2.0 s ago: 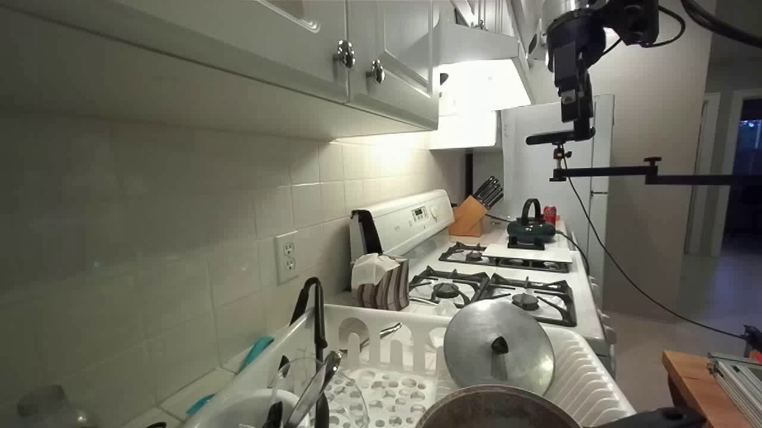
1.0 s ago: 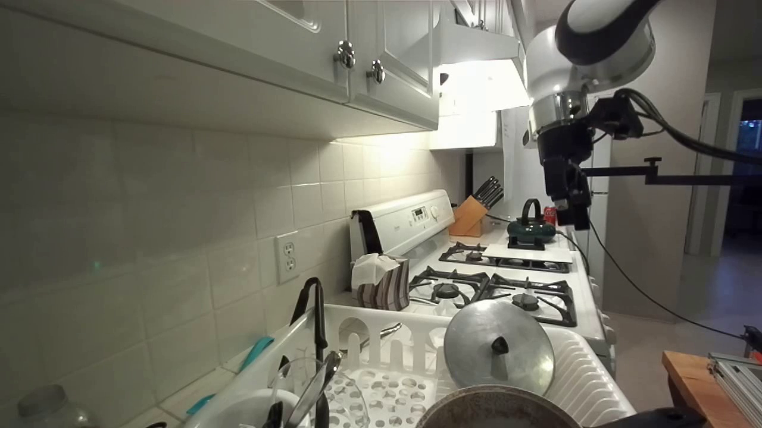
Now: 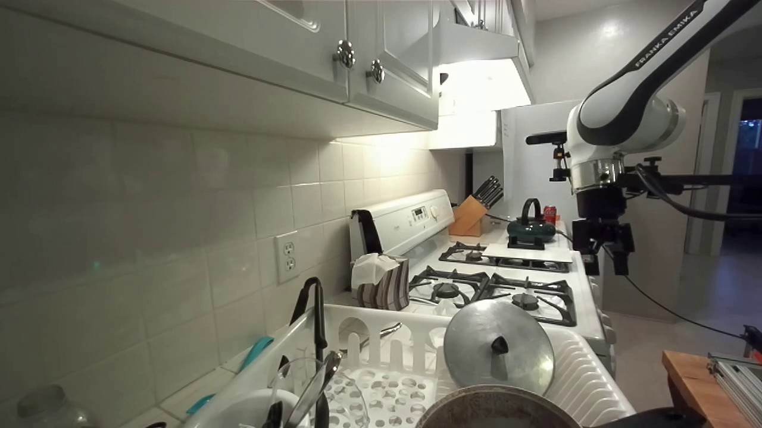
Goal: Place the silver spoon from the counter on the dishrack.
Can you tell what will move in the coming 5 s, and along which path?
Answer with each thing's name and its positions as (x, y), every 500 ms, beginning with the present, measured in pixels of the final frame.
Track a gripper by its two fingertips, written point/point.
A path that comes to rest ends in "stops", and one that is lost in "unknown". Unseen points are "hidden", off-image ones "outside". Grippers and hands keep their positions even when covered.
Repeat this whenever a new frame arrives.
silver spoon: hidden hidden hidden hidden hidden hidden hidden hidden (482, 313) (503, 299) (517, 268)
black two-finger gripper: (592, 273)/(623, 275) (565, 270)/(598, 274) (514, 271)/(545, 277) (496, 284)/(530, 290) (477, 298)/(515, 304) (479, 304)/(512, 309) (483, 308)/(510, 312) (486, 309)/(494, 310) (491, 296)/(497, 297) (521, 275)/(527, 277) (535, 248)/(541, 250)

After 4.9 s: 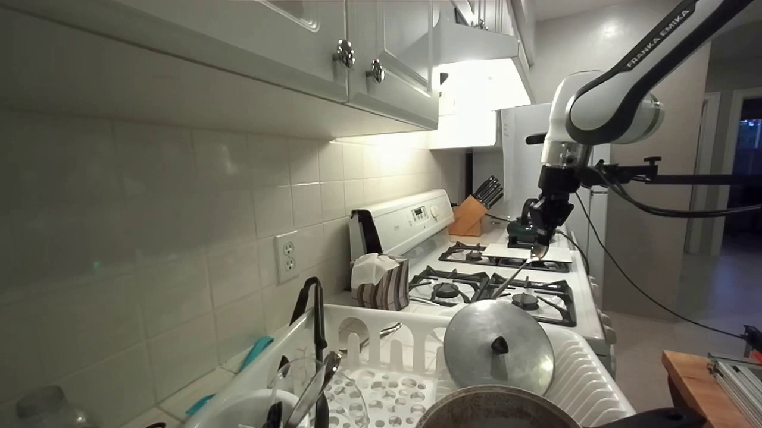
silver spoon: (519, 271) (509, 250) (538, 222) (511, 214) (470, 207) (448, 198) (444, 199) (438, 222) (431, 248) (399, 274) (349, 295)
black two-finger gripper: (536, 252)/(542, 254) (530, 219)/(536, 222) (551, 193)/(555, 196) (523, 182)/(526, 185) (477, 171)/(480, 174) (450, 161)/(454, 163) (446, 162)/(450, 164) (443, 179)/(448, 181) (440, 207)/(446, 208) (405, 233)/(411, 234) (347, 254)/(354, 254)

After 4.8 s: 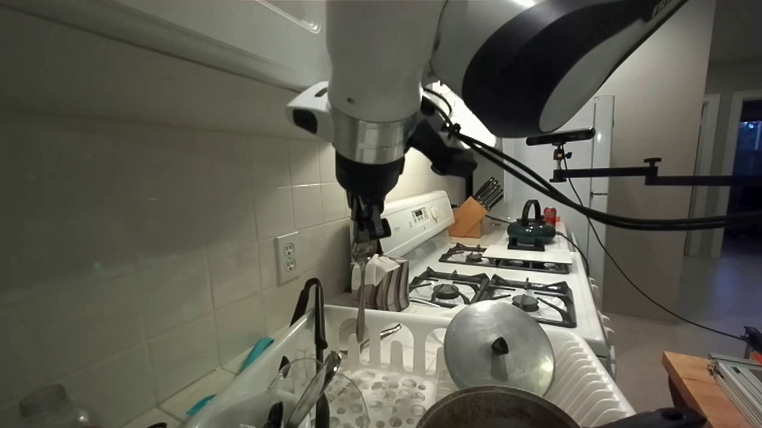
silver spoon: (362, 289) (329, 303) (295, 317) (266, 331) (286, 334) (306, 336) (324, 338) (328, 329) (328, 316) (306, 301) (276, 308)
white plastic dish rack: (411, 383) (412, 383) (412, 383) (415, 383) (435, 382) (456, 381) (474, 380) stops
metal pot lid with black knob: (499, 353) (499, 353) (499, 353) (500, 353) (523, 359) (545, 364) (564, 369) stops
dark speckled pan: (500, 416) (500, 416) (500, 416) (501, 416) (510, 417) (520, 419) (529, 420) stops
white utensil cup with cutlery: (252, 416) (253, 416) (254, 415) (256, 415) (272, 410) (288, 405) (302, 401) stops
black two-finger gripper: (362, 248)/(369, 248) (324, 262)/(332, 262) (286, 276)/(294, 275) (252, 290)/(260, 288) (266, 302)/(274, 299) (281, 314)/(288, 310) (293, 324)/(300, 319) (297, 317)/(304, 312) (294, 306)/(301, 301) (269, 299)/(275, 293) (234, 314)/(239, 308)

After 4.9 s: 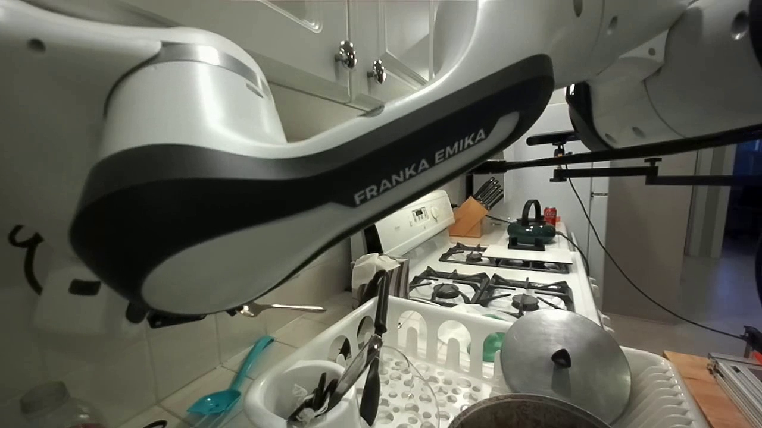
silver spoon: (276, 308) hidden hidden hidden hidden hidden (232, 347) (227, 343) (222, 338) stops
black two-finger gripper: (240, 311)/(245, 306) (217, 320)/(222, 313) (194, 328)/(199, 321) (171, 330)/(176, 323) (149, 321)/(154, 314) (164, 338)/(170, 331) (180, 354)/(186, 347) (176, 351)/(182, 344) (168, 344)/(174, 337) (161, 338)/(167, 330) (162, 336)/(167, 329)

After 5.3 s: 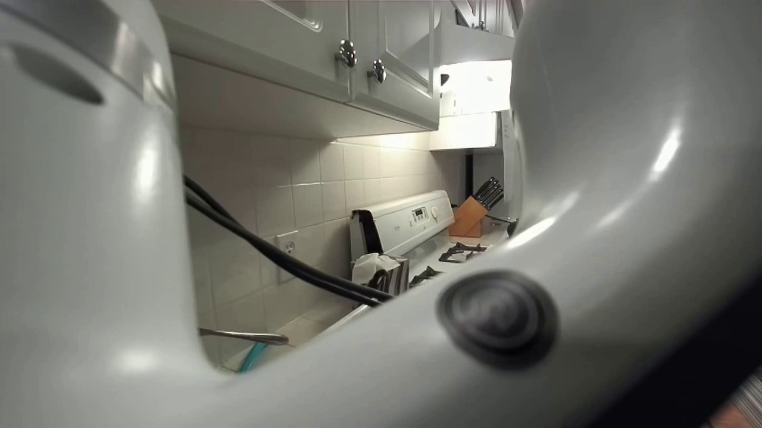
silver spoon: (219, 334) (221, 332) (229, 332) (236, 358) hidden hidden hidden (252, 391) stops
black two-finger gripper: (162, 335)/(168, 328) (166, 332)/(171, 325) (185, 326)/(192, 319) (206, 347)/(215, 339) (213, 362)/(222, 355) (214, 367)/(224, 360) (214, 372)/(225, 363) (198, 371)/(252, 352) (230, 306)/(282, 290) (303, 286)/(343, 282) (374, 268)/(406, 273)

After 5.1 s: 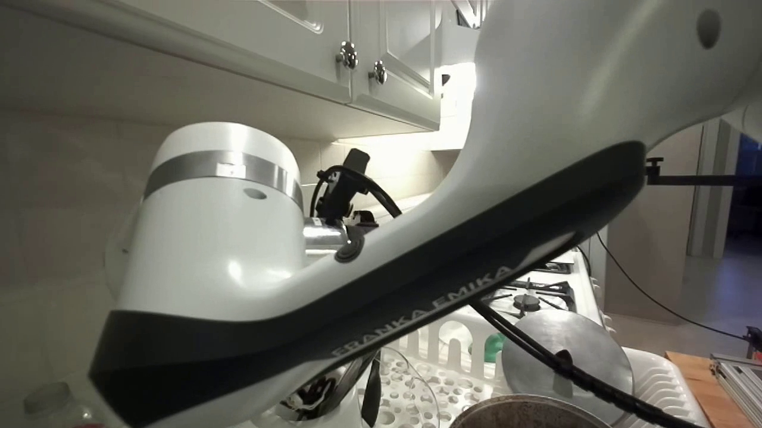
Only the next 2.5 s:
black two-finger gripper: (393, 264)/(423, 271) (516, 295)/(551, 309) (668, 293)/(708, 310) outside outside outside

